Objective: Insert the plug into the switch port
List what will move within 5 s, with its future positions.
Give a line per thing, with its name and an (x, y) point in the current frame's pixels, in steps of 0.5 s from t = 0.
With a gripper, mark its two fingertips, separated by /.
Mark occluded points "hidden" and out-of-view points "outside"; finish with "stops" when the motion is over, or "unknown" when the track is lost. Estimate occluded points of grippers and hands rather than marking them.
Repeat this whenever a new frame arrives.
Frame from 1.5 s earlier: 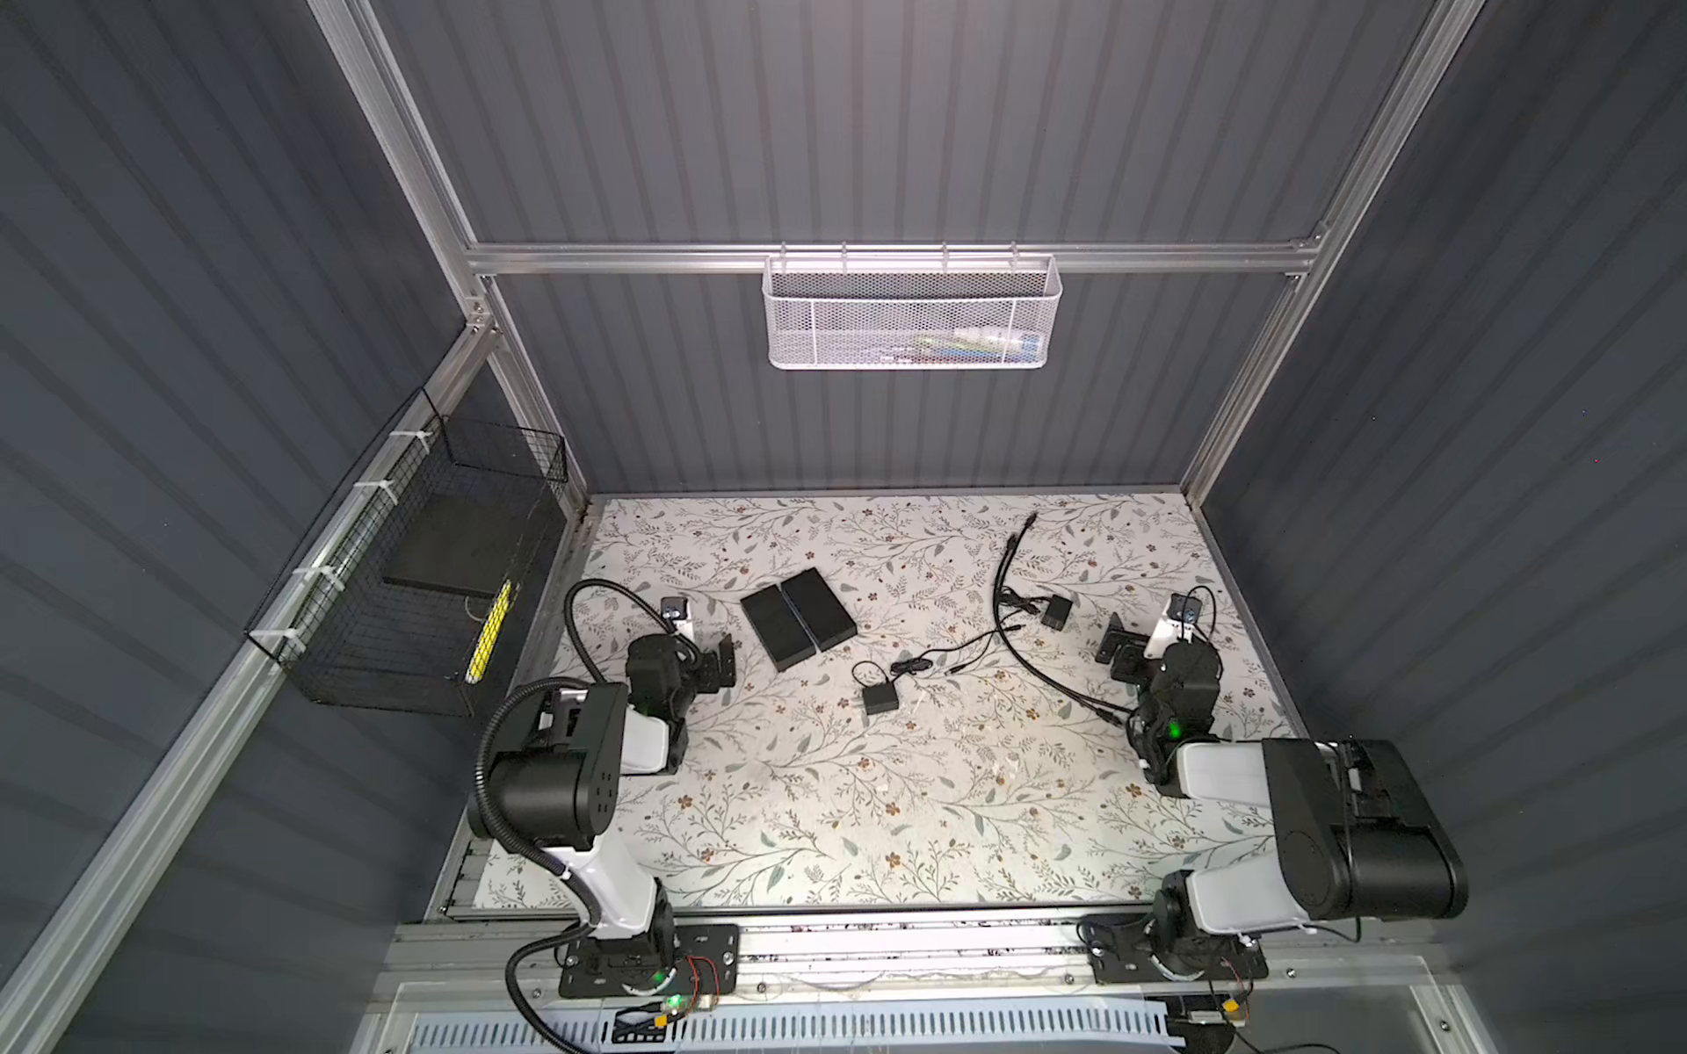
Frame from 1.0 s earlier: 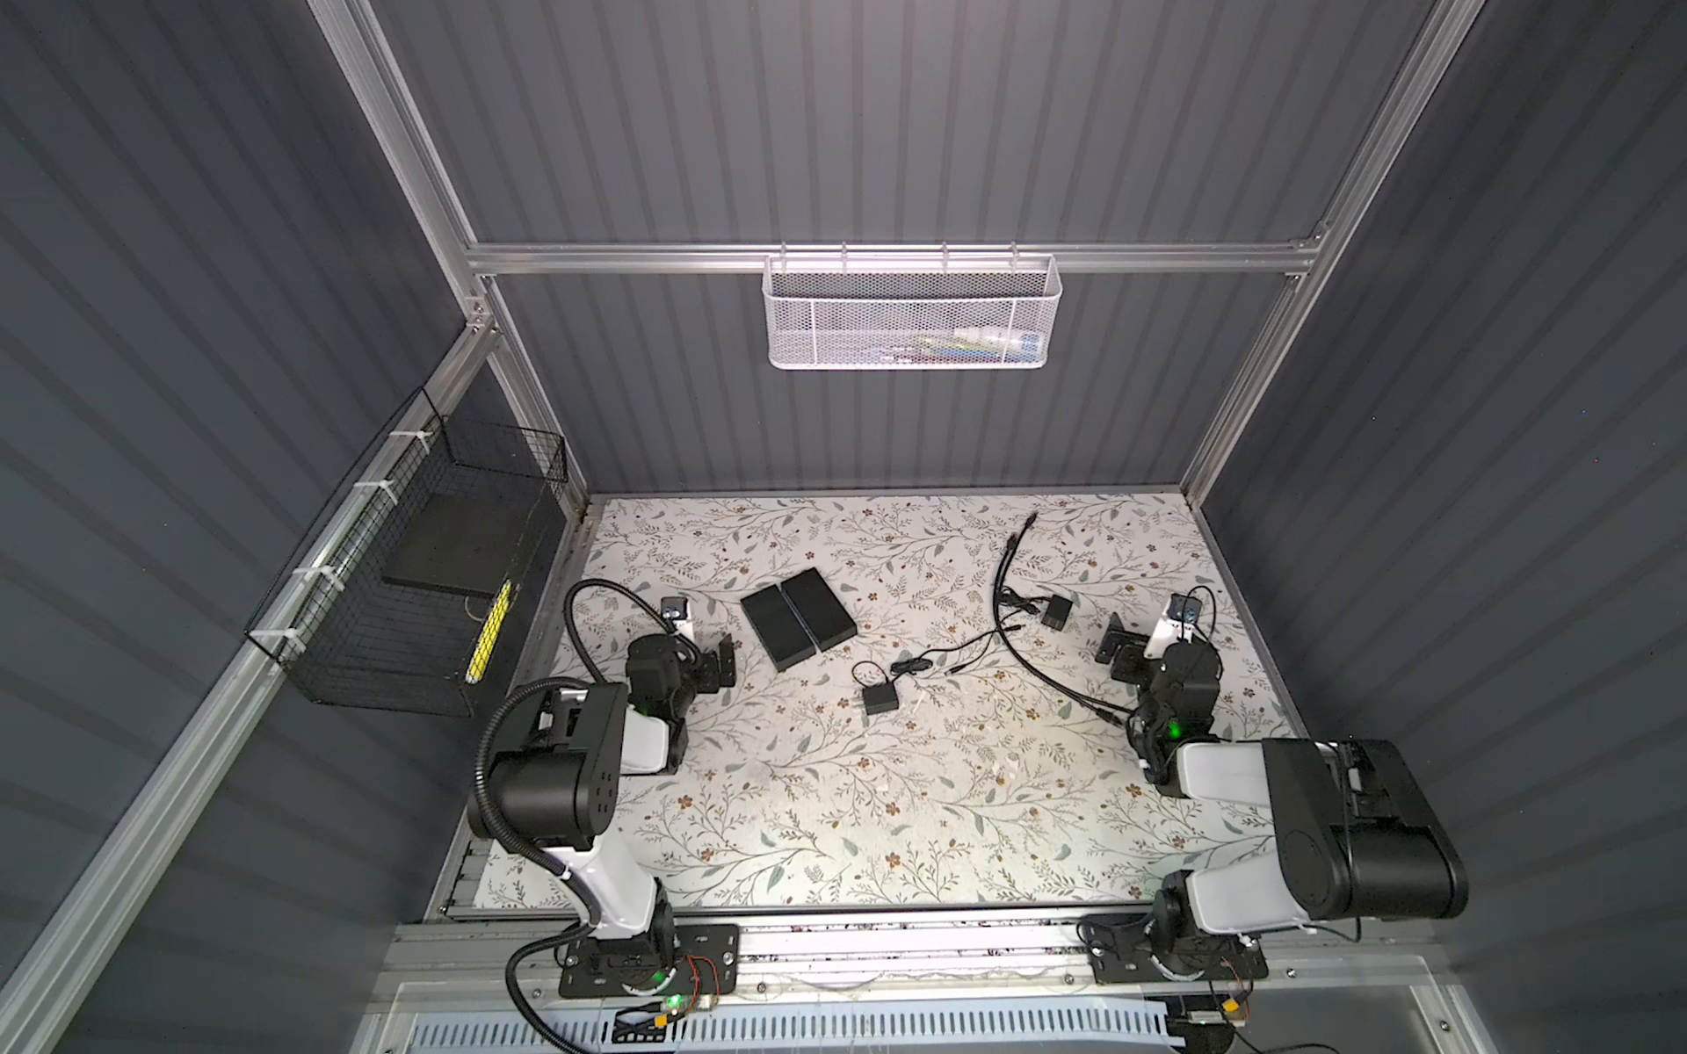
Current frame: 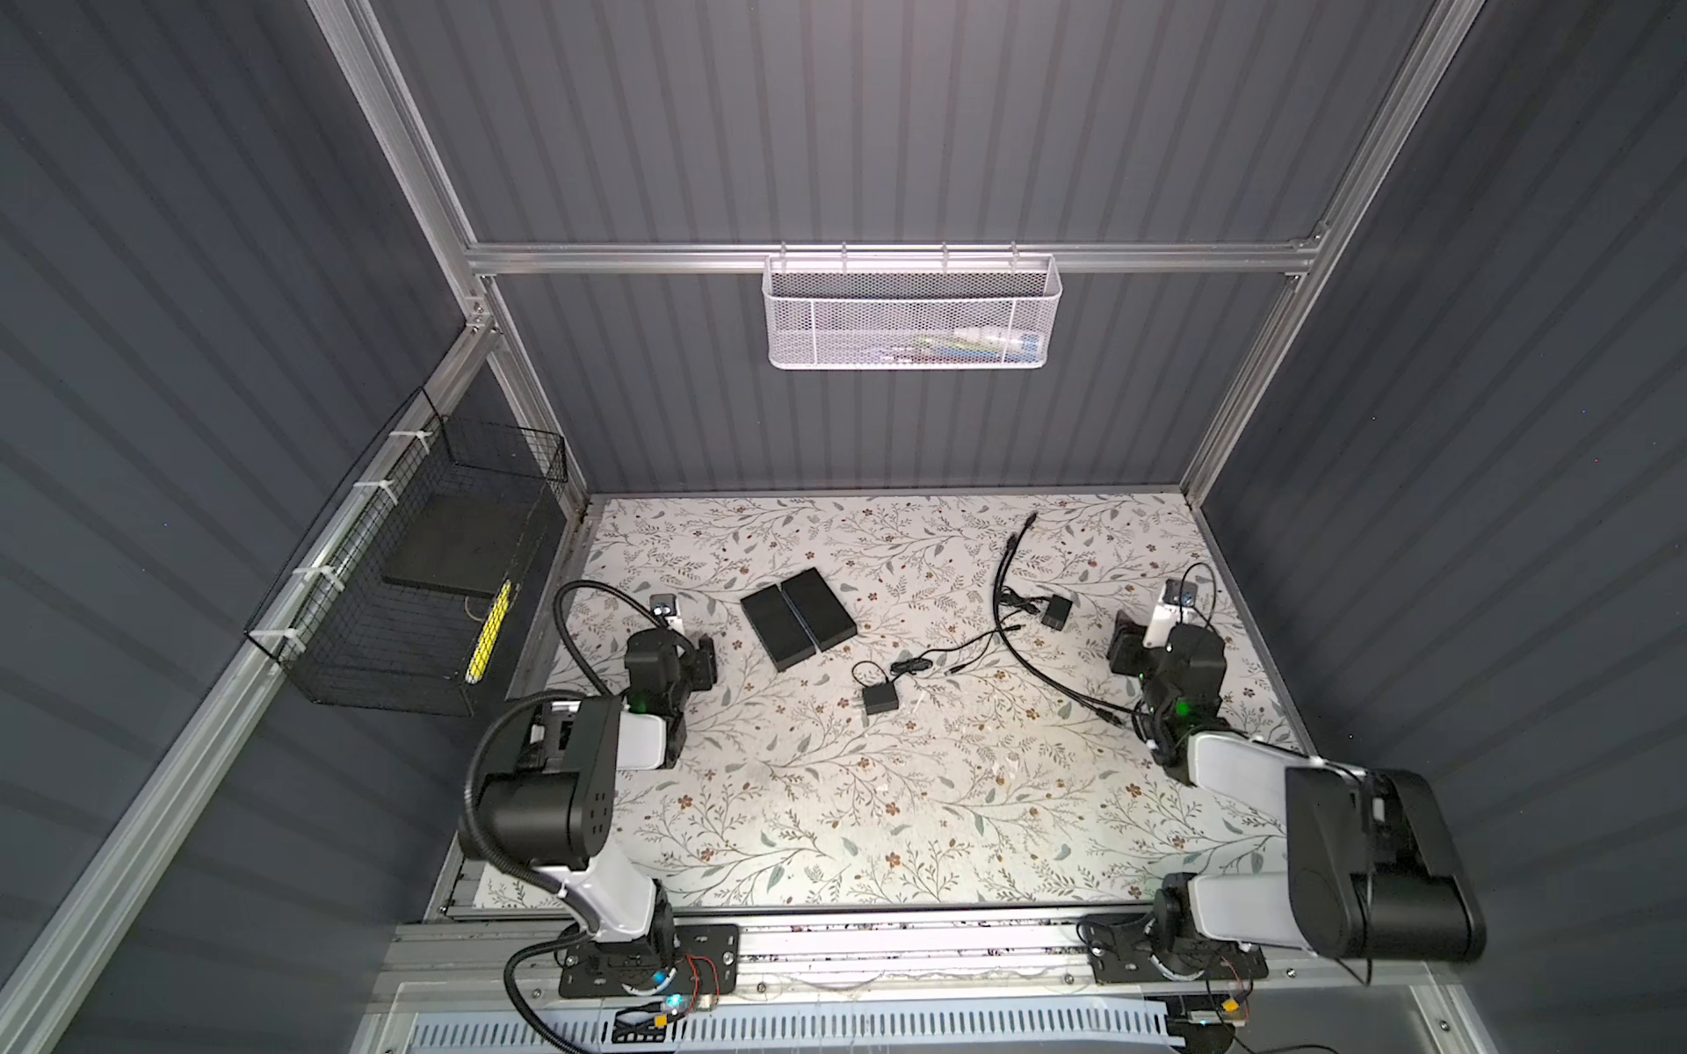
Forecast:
left gripper: (654, 635)/(707, 632) (705, 631)/(742, 635) (757, 628)/(778, 638) (799, 624)/(807, 640) (801, 622)/(809, 638) (803, 621)/(811, 636) (813, 623)/(821, 638) (859, 640)/(864, 653) (905, 657)/(908, 668) stops
right gripper: (1120, 611)/(1170, 622) (1058, 612)/(1093, 623) (996, 613)/(1016, 624) (945, 614)/(953, 624) (939, 616)/(946, 624) (933, 618)/(939, 624) (928, 620)/(933, 625) stops

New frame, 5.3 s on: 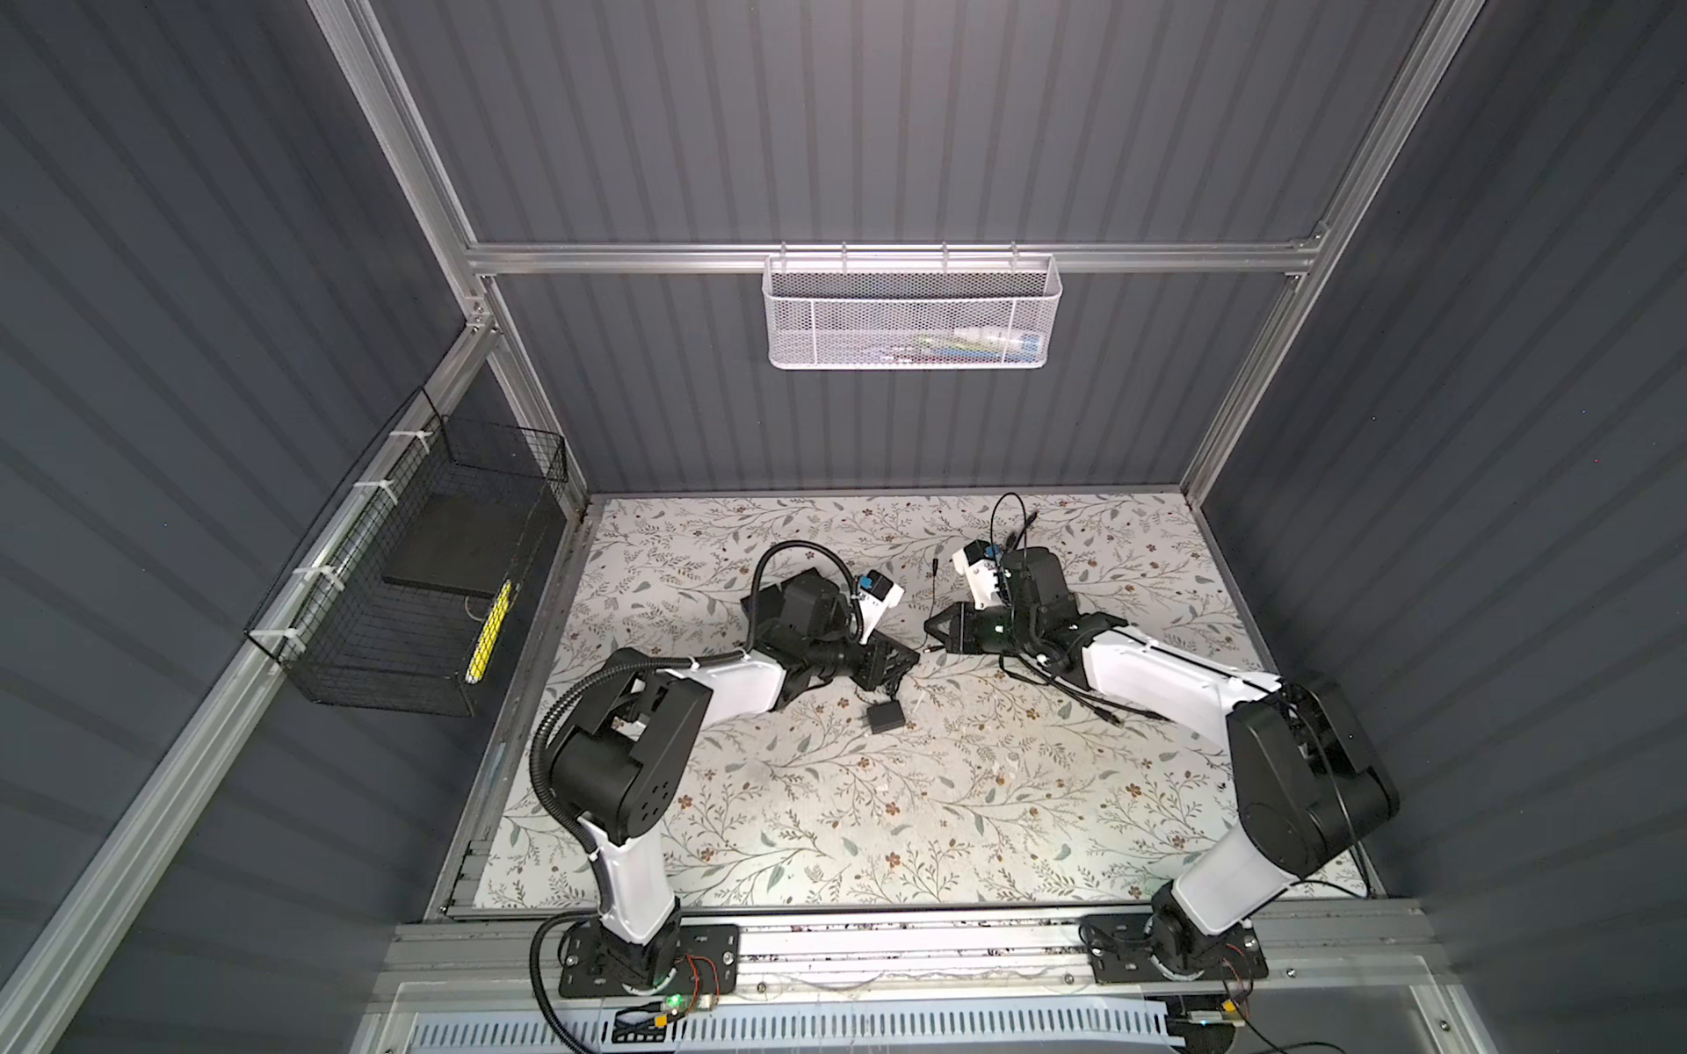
left gripper: (917, 653)/(915, 664) (914, 652)/(912, 661) (912, 650)/(909, 658) (912, 646)/(909, 653) (912, 643)/(909, 651) (912, 643)/(909, 651) (912, 643)/(909, 651) (920, 648)/(920, 656) (933, 653)/(931, 661) (943, 652)/(942, 660) (952, 650)/(952, 658)
right gripper: (925, 624)/(925, 630) (954, 610)/(957, 618) (975, 602)/(982, 614) (959, 622)/(975, 643) (965, 598)/(973, 627) (965, 598)/(967, 622) (957, 603)/(959, 614) (949, 582)/(952, 588) (949, 590)/(952, 596) stops

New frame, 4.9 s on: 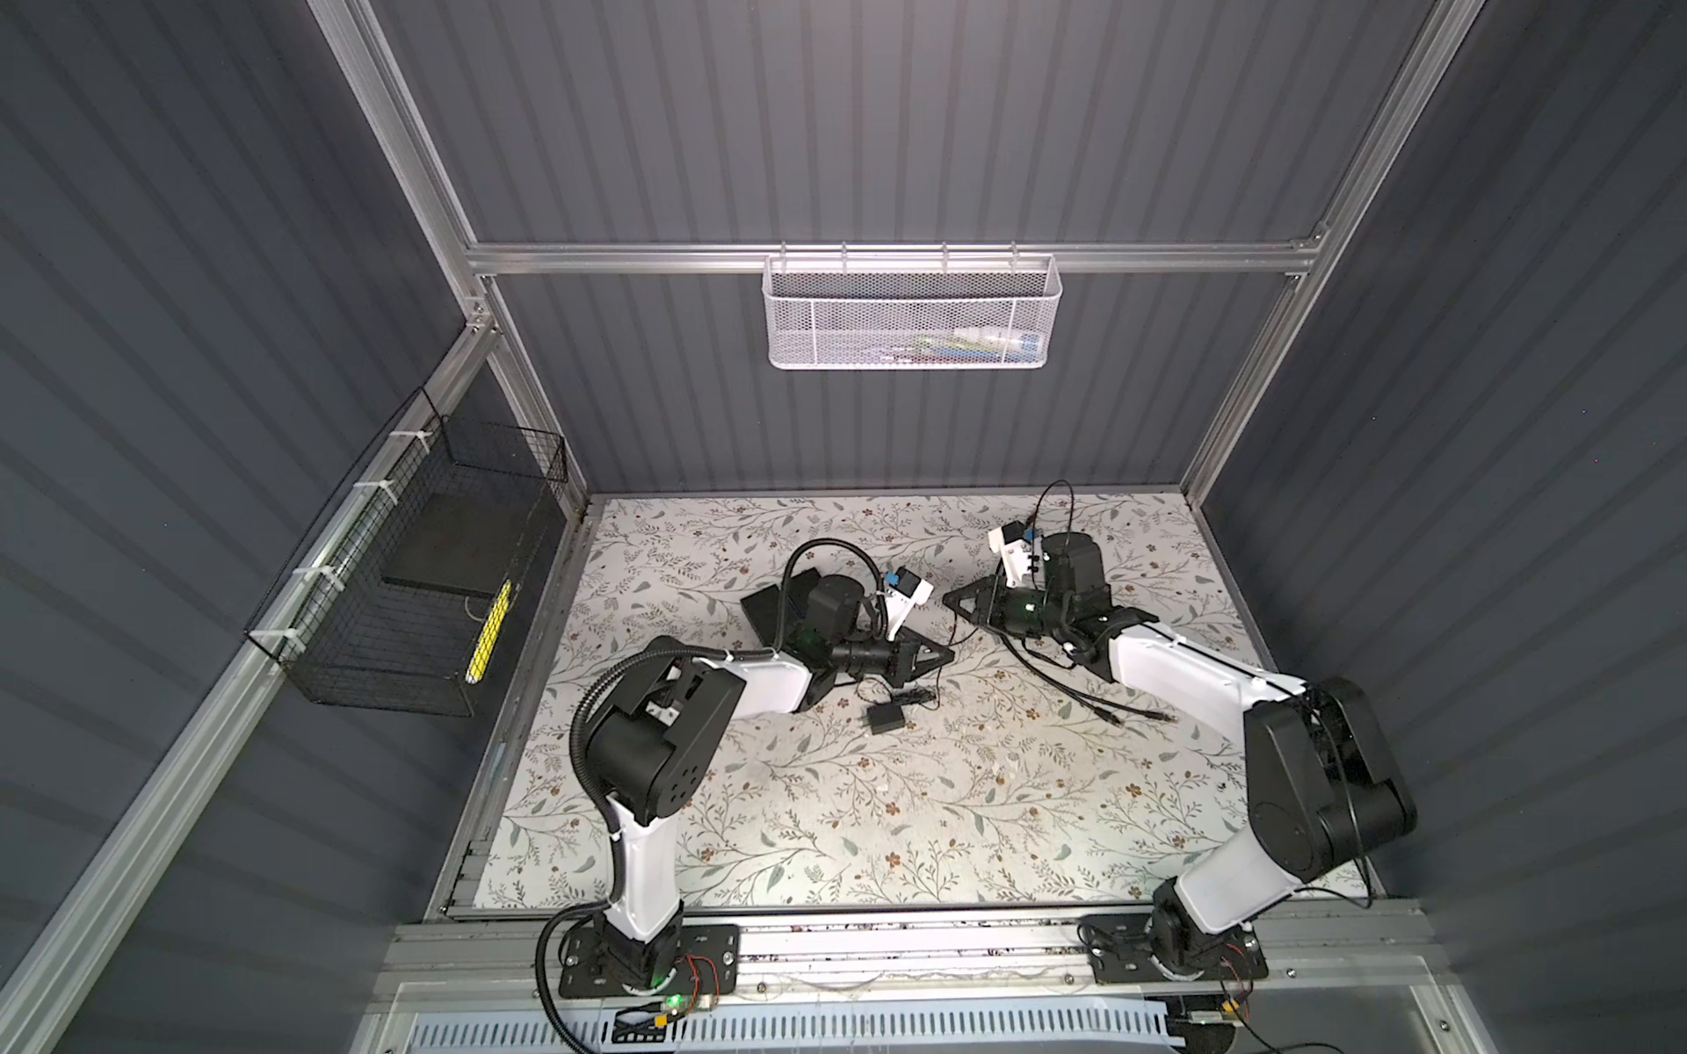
left gripper: (952, 651)/(952, 659) (953, 648)/(953, 656) (954, 645)/(954, 653) (949, 639)/(949, 647) (937, 631)/(937, 637) (925, 622)/(925, 627) (789, 582)/(794, 607) (843, 613)/(845, 629) (885, 635)/(885, 643) (891, 630)/(891, 640) (897, 623)/(897, 634)
right gripper: (944, 596)/(946, 603) (946, 597)/(948, 603) (948, 598)/(950, 603) (950, 599)/(953, 605) (952, 603)/(955, 608) (954, 606)/(957, 611) (900, 653)/(907, 658) (883, 619)/(888, 626) (875, 598)/(878, 606) stops

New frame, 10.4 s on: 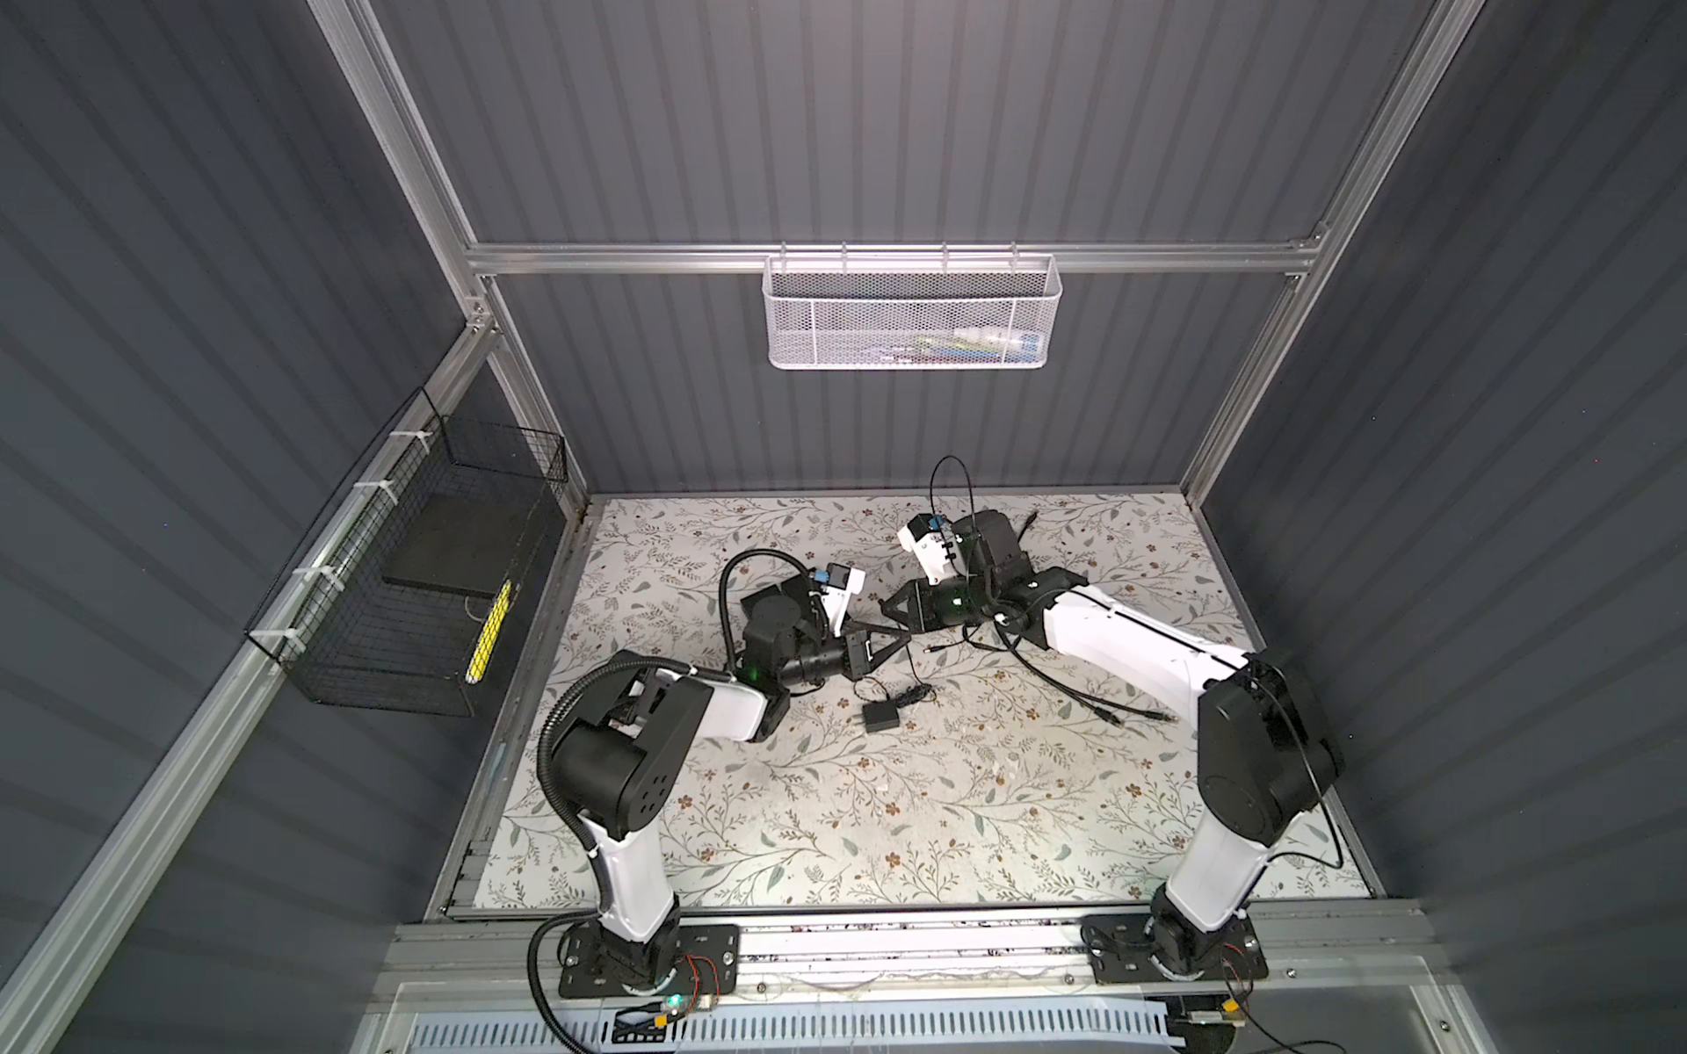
left gripper: (909, 630)/(909, 640) (870, 598)/(873, 609) (777, 571)/(784, 585) (754, 559)/(764, 572) (763, 568)/(769, 583) (767, 578)/(765, 597) stops
right gripper: (883, 606)/(886, 611) (896, 603)/(899, 611) (879, 638)/(884, 644) (849, 682)/(857, 685) (828, 682)/(836, 687) stops

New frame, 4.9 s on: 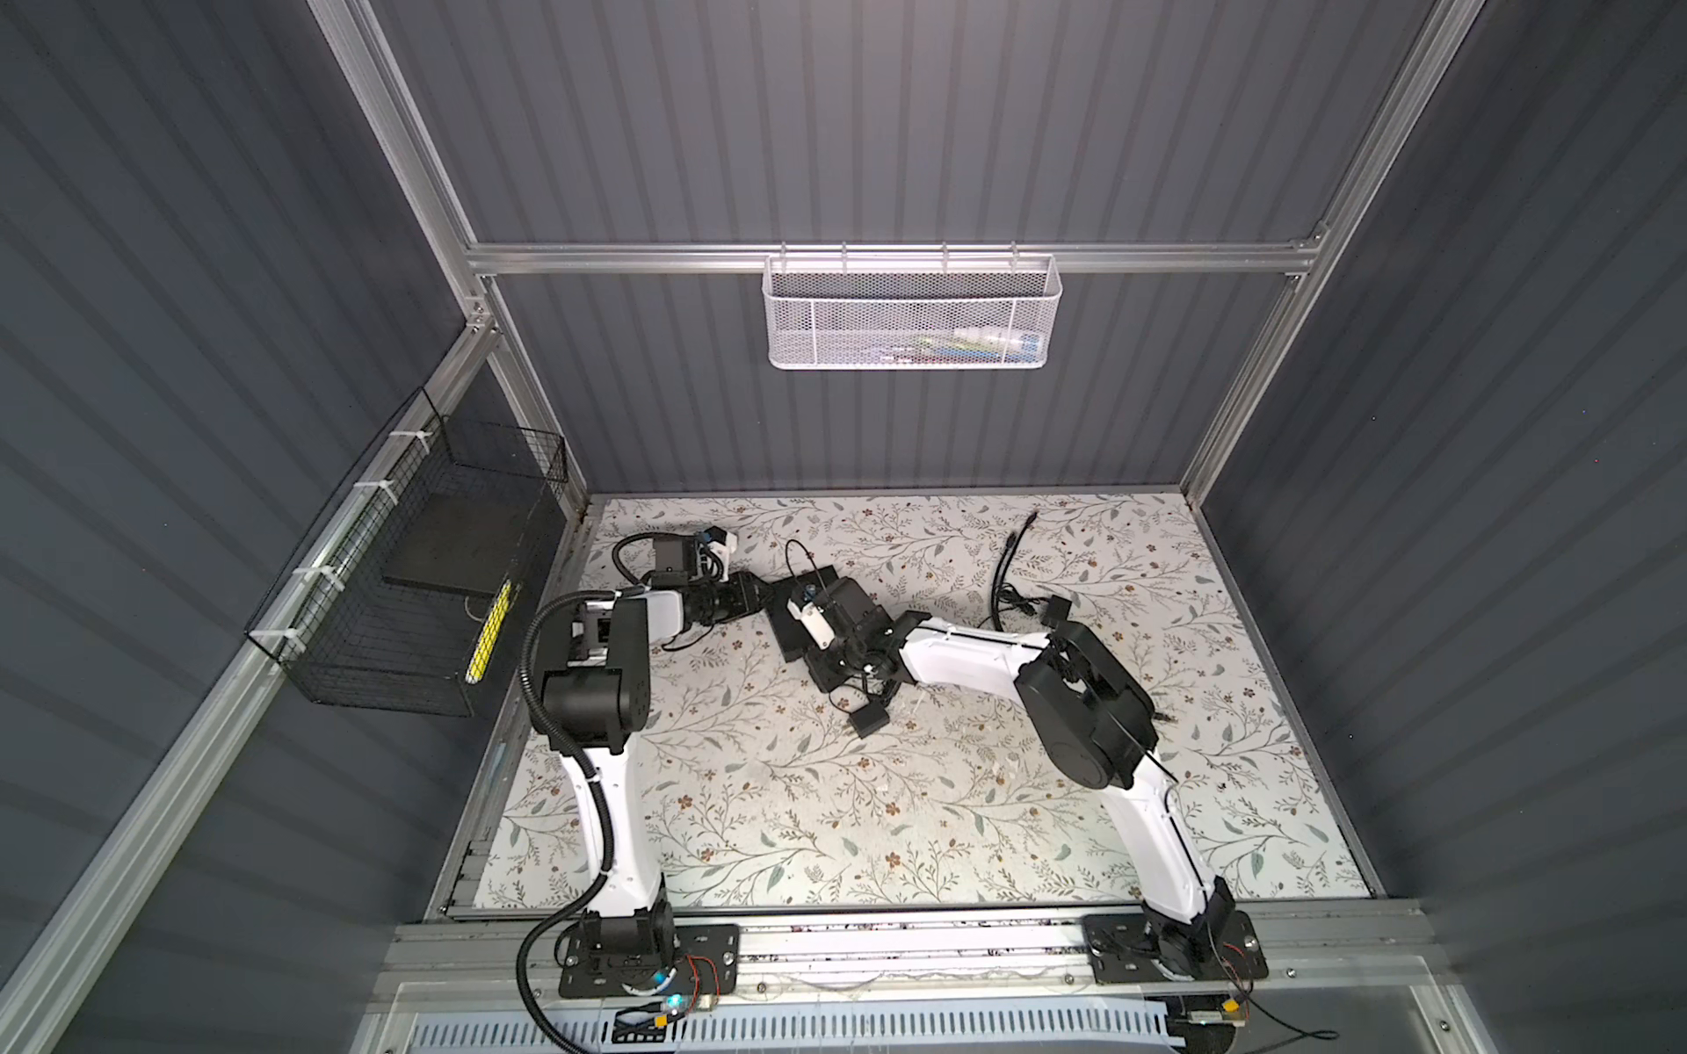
left gripper: (764, 585)/(762, 609) (780, 569)/(772, 593) (799, 559)/(788, 582) (794, 565)/(782, 589) (787, 577)/(768, 599) (783, 582)/(762, 603) (786, 586)/(765, 607) (793, 593)/(772, 614) stops

